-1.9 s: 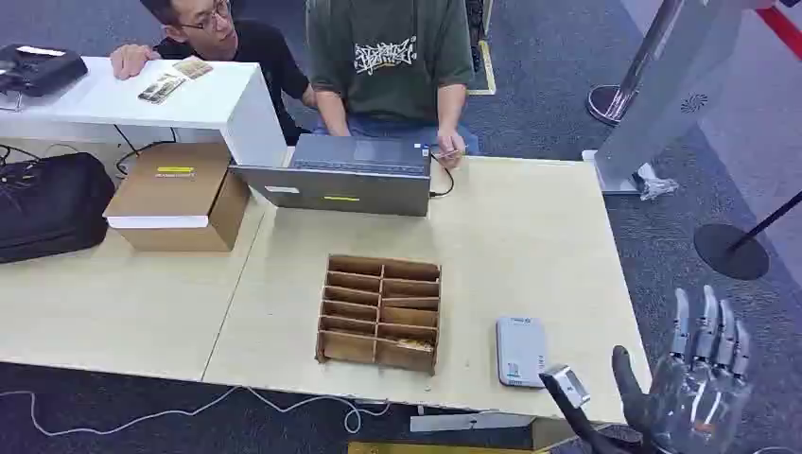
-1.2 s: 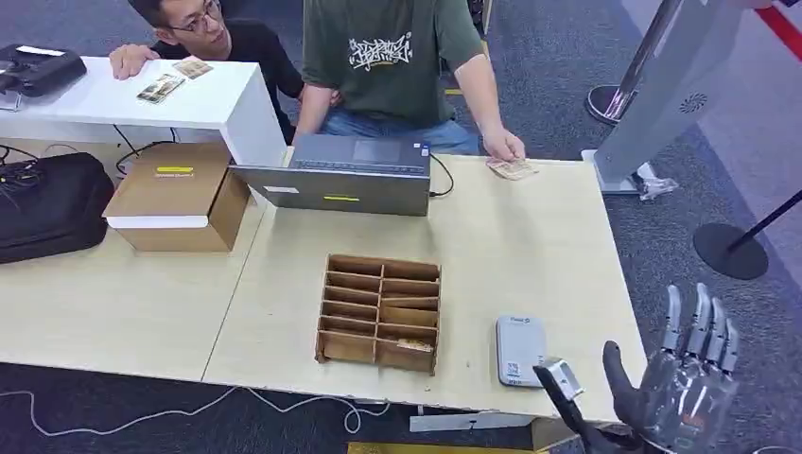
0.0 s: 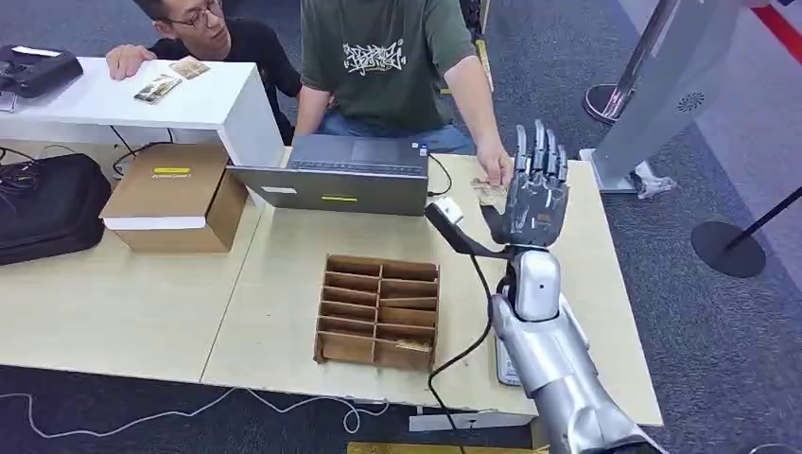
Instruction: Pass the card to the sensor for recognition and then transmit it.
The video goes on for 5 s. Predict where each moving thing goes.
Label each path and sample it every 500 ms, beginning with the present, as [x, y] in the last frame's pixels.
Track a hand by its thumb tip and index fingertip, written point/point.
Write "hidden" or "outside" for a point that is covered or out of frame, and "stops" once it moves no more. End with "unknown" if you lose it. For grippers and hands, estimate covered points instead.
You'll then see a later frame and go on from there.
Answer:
printed card: [494, 194] [479, 172] [475, 171] [477, 172] [478, 174] [480, 176] [510, 218] [544, 262] [560, 293] [551, 333] [534, 358]
five-fingered robot hand: [485, 206]/[520, 127] [471, 188]/[493, 103] [464, 187]/[480, 107] [467, 184]/[482, 125] [471, 182]/[483, 144] [475, 179]/[485, 163] [510, 220]/[520, 205] [548, 262]/[558, 247] [564, 293]/[574, 278] [556, 332]/[566, 315] [540, 355]/[551, 337]
right hand of person in green shirt: [494, 183]/[506, 186] [477, 157]/[490, 163] [472, 154]/[485, 161] [464, 157]/[476, 165] [456, 160]/[467, 169] [447, 163]/[459, 173] [441, 163]/[449, 174] stops

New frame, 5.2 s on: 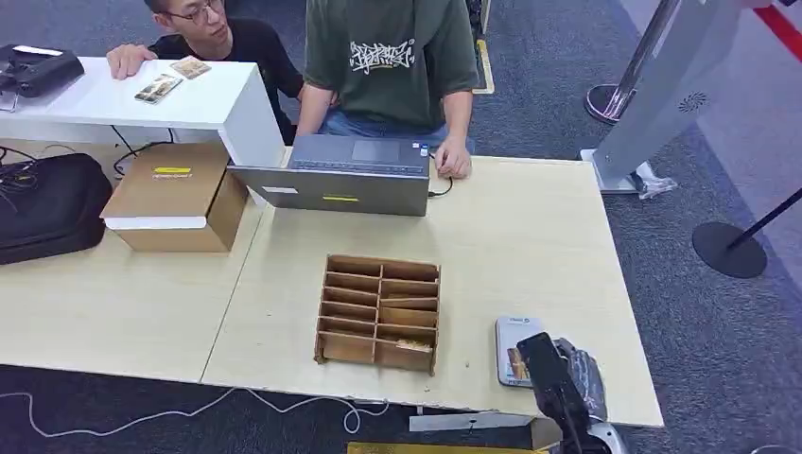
printed card: [530, 362] [523, 361] [516, 360] [523, 351] [554, 332] [584, 314] [627, 312] [666, 315] [692, 309] [660, 242] [553, 111]
five-fingered robot hand: [536, 359]/[548, 341] [530, 357]/[540, 338] [523, 355]/[533, 335] [529, 346]/[539, 328] [556, 327]/[566, 314] [583, 309]/[593, 300] [626, 316]/[636, 308] [663, 327]/[674, 317] [687, 323]/[698, 309] [658, 256]/[670, 241] [548, 121]/[559, 103]
right hand of person in green shirt: [437, 163]/[444, 174] [436, 164]/[443, 175] [435, 164]/[442, 175] [435, 164]/[441, 176] [436, 164]/[442, 176] [436, 163]/[442, 176] [444, 166]/[452, 176] [450, 164]/[455, 173] [452, 156]/[453, 165] [458, 144]/[460, 151] [473, 127]/[489, 131]
right hand of person in black shirt: outside outside outside outside outside outside outside outside outside [272, 46]/[282, 59] [249, 28]/[258, 41]

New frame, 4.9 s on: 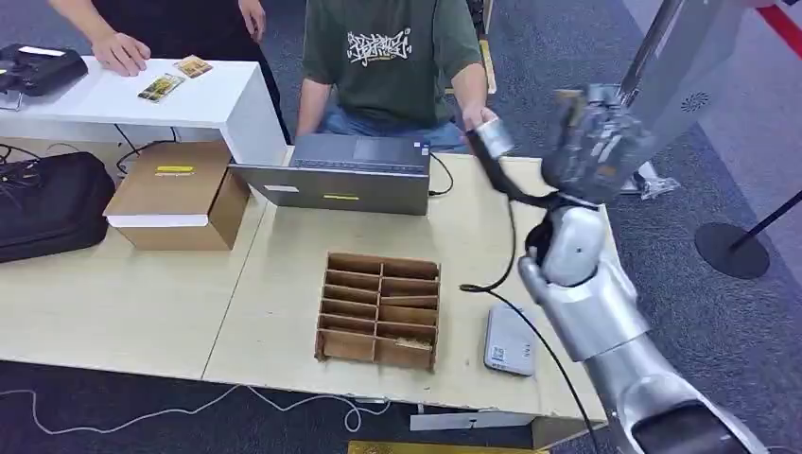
printed card: [570, 105] [485, 135] [477, 137] [477, 137] [477, 137] [475, 133] [259, 65] [229, 75] stops
green and yellow printed card: [159, 88] [159, 88] [159, 88] [159, 88] [159, 87] [154, 73] [152, 63] [140, 52] [159, 29] [207, 8] hidden
five-fingered robot hand: [566, 115]/[581, 97] [472, 145]/[469, 130] [465, 148]/[466, 130] [466, 148]/[467, 130] [466, 148]/[467, 129] [445, 115]/[460, 109] [441, 110]/[455, 95] [449, 104]/[463, 89] [498, 112]/[514, 74] [577, 157]/[604, 82] [628, 203]/[684, 125]
right hand of person in green shirt: [471, 127]/[485, 130] [479, 128]/[504, 135] [469, 130]/[486, 138] [467, 130]/[485, 138] [465, 130]/[482, 138] [460, 125]/[476, 130] [277, 60]/[271, 68] [300, 90]/[297, 99] [402, 134]/[406, 145] [432, 159]/[437, 172] [431, 159]/[436, 172]
left hand of person in black shirt: [149, 55]/[143, 68] [147, 55]/[142, 66] [148, 54]/[120, 68] [170, 68]/[132, 93] [172, 70]/[144, 92] [164, 55]/[140, 79] [167, 50]/[147, 70] [144, 43]/[144, 66] [162, 31]/[173, 50] [212, 15]/[220, 31] [226, 21]/[232, 35]
right hand of person in black shirt: [248, 29]/[257, 41] [254, 26]/[262, 40] [276, 54]/[284, 66] [277, 41]/[284, 55] [286, 55]/[293, 69] [284, 54]/[293, 68] [278, 46]/[287, 56] [276, 51]/[285, 63] [253, 41]/[257, 59] [218, 16]/[222, 36] [218, 11]/[231, 23]

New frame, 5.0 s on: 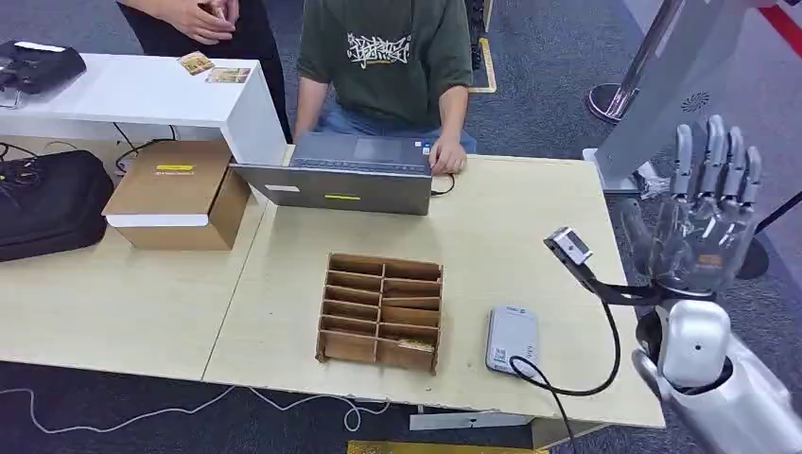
five-fingered robot hand: [628, 203]/[684, 125] [634, 244]/[689, 173] [605, 270]/[652, 197] [554, 305]/[589, 230] [504, 351]/[526, 271] [487, 369]/[504, 287] [472, 374]/[490, 295] [455, 367]/[480, 292] [444, 365]/[464, 291] [440, 377]/[456, 302] [423, 374]/[436, 301]
left hand of person in black shirt: [226, 21]/[232, 35] [219, 12]/[226, 28] [218, 9]/[228, 21] [216, 8]/[227, 20] [211, 7]/[224, 21] [198, 4]/[217, 31] [202, 4]/[214, 30] [205, 5]/[214, 25] [202, 3]/[211, 16] [205, 0]/[216, 8] [203, 0]/[215, 7]
right hand of person in black shirt: [218, 11]/[231, 23] [217, 6]/[221, 27] [223, 6]/[218, 33] [222, 6]/[215, 35] [219, 6]/[213, 36] [205, 2]/[213, 33] [208, 2]/[209, 28] [214, 4]/[215, 20] [215, 1]/[214, 12] outside [223, 0]/[219, 5]

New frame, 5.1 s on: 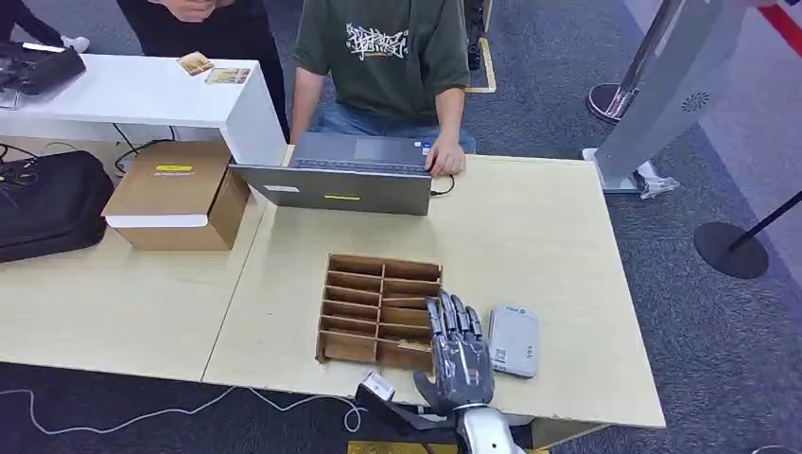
five-fingered robot hand: [419, 372]/[431, 300] [415, 370]/[425, 301] [417, 366]/[425, 293] [407, 370]/[411, 299] [406, 369]/[409, 297] [405, 369]/[407, 296] [408, 371]/[409, 299] [415, 375]/[418, 305] [415, 376]/[417, 306] [413, 370]/[414, 311] [415, 361]/[414, 321]

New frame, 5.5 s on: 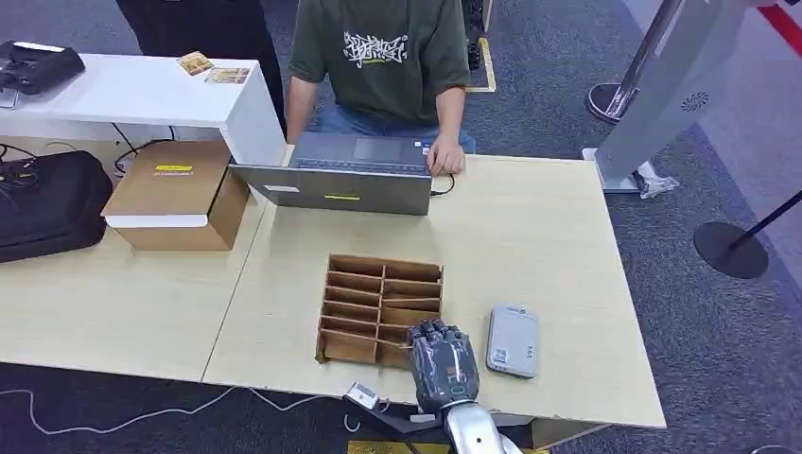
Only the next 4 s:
orange printed card: [416, 347] [422, 341] [469, 319] [570, 299] [662, 316] [640, 252] [553, 122] [515, 92] [489, 86]
five-fingered robot hand: [416, 352]/[415, 331] [418, 346]/[417, 328] [467, 321]/[472, 304] [576, 301]/[590, 289] [677, 326]/[696, 319] [651, 258]/[671, 248] [552, 120]/[573, 107] [512, 91]/[529, 75] [485, 88]/[499, 70]
right hand of person in green shirt: [429, 161]/[435, 173] [429, 161]/[435, 173] [429, 161]/[435, 173] [433, 160]/[439, 172] [445, 158]/[448, 169] [478, 142]/[474, 154] [511, 113]/[509, 130] [499, 98]/[499, 116] [476, 87]/[478, 105]
left hand of person in black shirt: outside outside [187, 0]/[196, 3] [186, 0]/[195, 4] [186, 0]/[194, 6] [187, 0]/[195, 6] [191, 0]/[199, 6] [201, 2]/[208, 8] [213, 3]/[220, 11]

